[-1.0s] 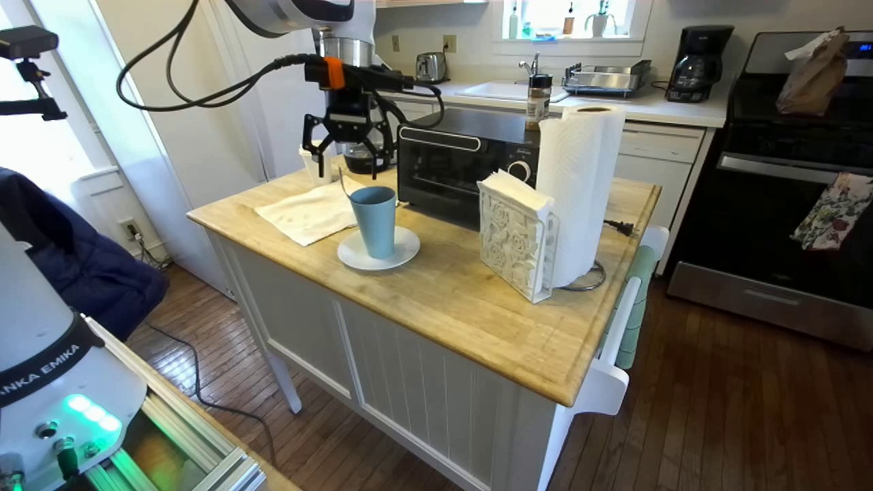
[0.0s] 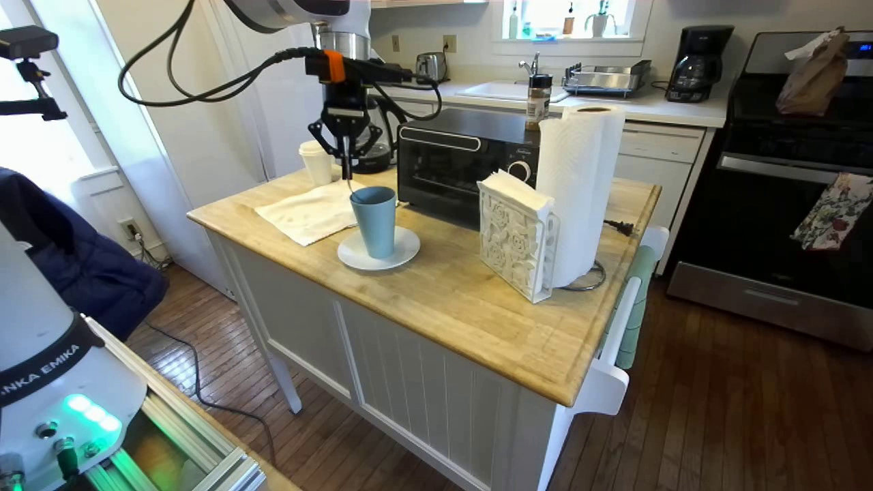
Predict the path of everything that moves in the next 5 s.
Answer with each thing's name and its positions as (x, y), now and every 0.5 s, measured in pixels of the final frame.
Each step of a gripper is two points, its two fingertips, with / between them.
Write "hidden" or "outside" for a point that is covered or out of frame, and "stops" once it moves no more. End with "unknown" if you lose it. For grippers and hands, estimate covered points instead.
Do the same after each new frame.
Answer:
metal fork: (363, 206) (364, 198) (366, 190) (365, 180) (360, 166) (349, 152) (339, 139) (346, 128) (361, 120) (372, 128) (379, 146)
gripper: (351, 179)/(347, 179) (350, 177)/(349, 177) (353, 169)/(352, 169) (350, 147)/(349, 147) (341, 127)/(340, 127) (328, 112)/(326, 112) (311, 95)/(310, 95) (317, 85)/(316, 85) (334, 82)/(334, 82) (340, 92)/(339, 92) (350, 117)/(349, 117)

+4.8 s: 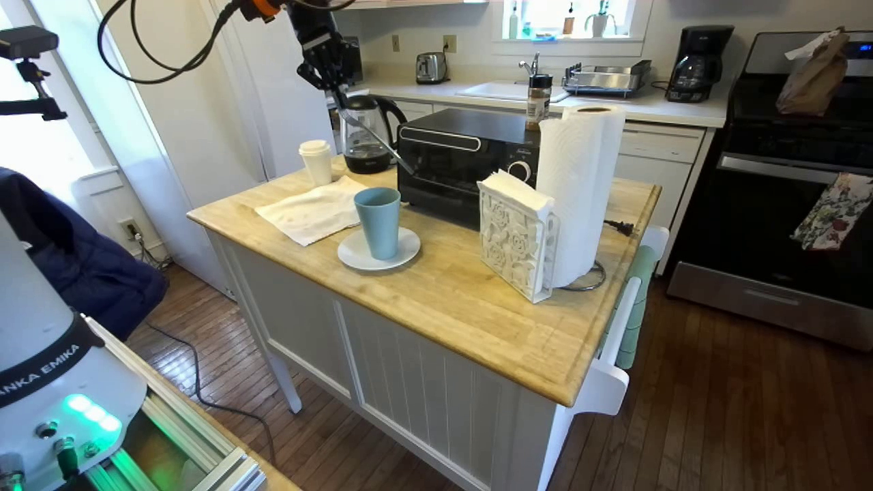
metal fork: (377, 139) (382, 156) (386, 176) (393, 190) (401, 202) (403, 206) (405, 210) (409, 219) stops
gripper: (346, 107)/(345, 107) (352, 128)/(352, 129) (356, 150)/(356, 151) (365, 167)/(364, 168) (371, 181)/(371, 182) (371, 187)/(371, 188) (376, 195)/(375, 195) (383, 198)/(373, 206) (383, 191)/(367, 202) (378, 166)/(361, 178) (380, 133)/(361, 145)

